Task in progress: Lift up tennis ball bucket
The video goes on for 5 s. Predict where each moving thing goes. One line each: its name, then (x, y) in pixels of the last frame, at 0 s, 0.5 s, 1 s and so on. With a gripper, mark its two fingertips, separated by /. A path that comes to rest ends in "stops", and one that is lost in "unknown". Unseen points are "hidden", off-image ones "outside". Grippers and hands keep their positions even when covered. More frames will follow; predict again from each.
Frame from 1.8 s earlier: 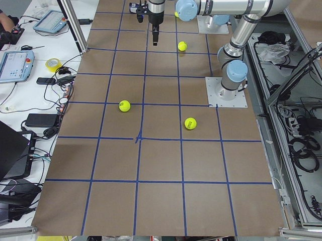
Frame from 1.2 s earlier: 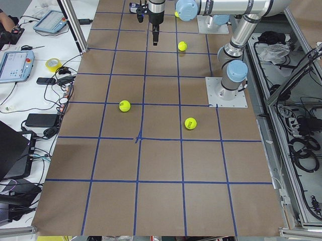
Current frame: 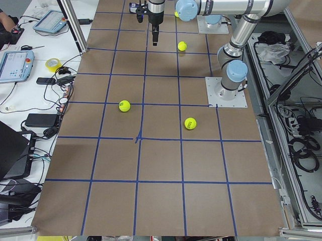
white and blue tennis ball can: (141, 8) (141, 8) (141, 8) (141, 8) (141, 9) (141, 9) (141, 8) (139, 8) (141, 20) (142, 31) (144, 41)
robot's left gripper: (155, 46)/(155, 35) (155, 46)/(155, 35) (155, 46)/(155, 35) (155, 46)/(155, 35) (155, 46)/(155, 35) (155, 46)/(155, 35) (155, 46)/(155, 35) (155, 45)/(154, 35) (154, 49)/(152, 38) (153, 57)/(150, 46) (153, 63)/(150, 51)
robot's right gripper: outside (133, 3)/outside (137, 9)/(139, 4) (139, 13)/(141, 7) (141, 15)/(143, 9) (141, 15)/(143, 10) (141, 14)/(142, 10) (139, 13)/(138, 9) (139, 23)/(135, 20) (142, 35)/(134, 33) (148, 46)/(139, 45)

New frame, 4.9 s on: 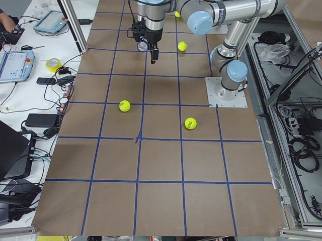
white and blue tennis ball can: (144, 41) (145, 46) (145, 51) (146, 56) stops
robot's left gripper: (153, 63)/(150, 51) (153, 64)/(150, 51) (153, 64)/(150, 51) (153, 64)/(150, 51) (153, 64)/(150, 51) (153, 64)/(150, 51) (149, 63)/(146, 49) (142, 63)/(140, 49) (141, 65)/(140, 51) (143, 65)/(142, 51) (145, 65)/(144, 52)
robot's right gripper: (147, 45)/(139, 44) (151, 54)/(142, 54) (151, 57)/(141, 57) (151, 57)/(141, 57) (152, 57)/(140, 56) (149, 49)/(138, 47) (148, 25)/(136, 22) (149, 6)/(139, 1) outside outside outside

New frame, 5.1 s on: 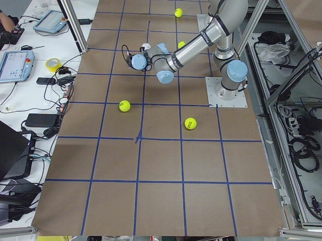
white and blue tennis ball can: (146, 58) (146, 58) (146, 58) (144, 57) (139, 56) (132, 54) (125, 51) (124, 52) stops
robot's left gripper: (145, 65)/(144, 52) (146, 66)/(145, 54) (146, 66)/(145, 54) (146, 64)/(145, 56) (141, 58)/(141, 58) (129, 48)/(129, 48) (121, 45)/(121, 45) (122, 44)/(122, 44) (122, 45)/(122, 45) (124, 45)/(124, 43) (126, 43)/(126, 35)

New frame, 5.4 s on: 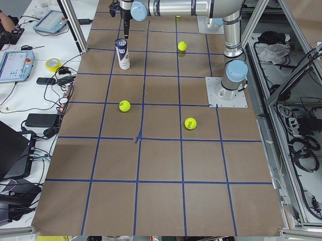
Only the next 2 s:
robot's left gripper: (127, 38)/(127, 29) (128, 39)/(129, 29) (136, 45)/(136, 33) (142, 46)/(142, 35) (144, 46)/(144, 35)

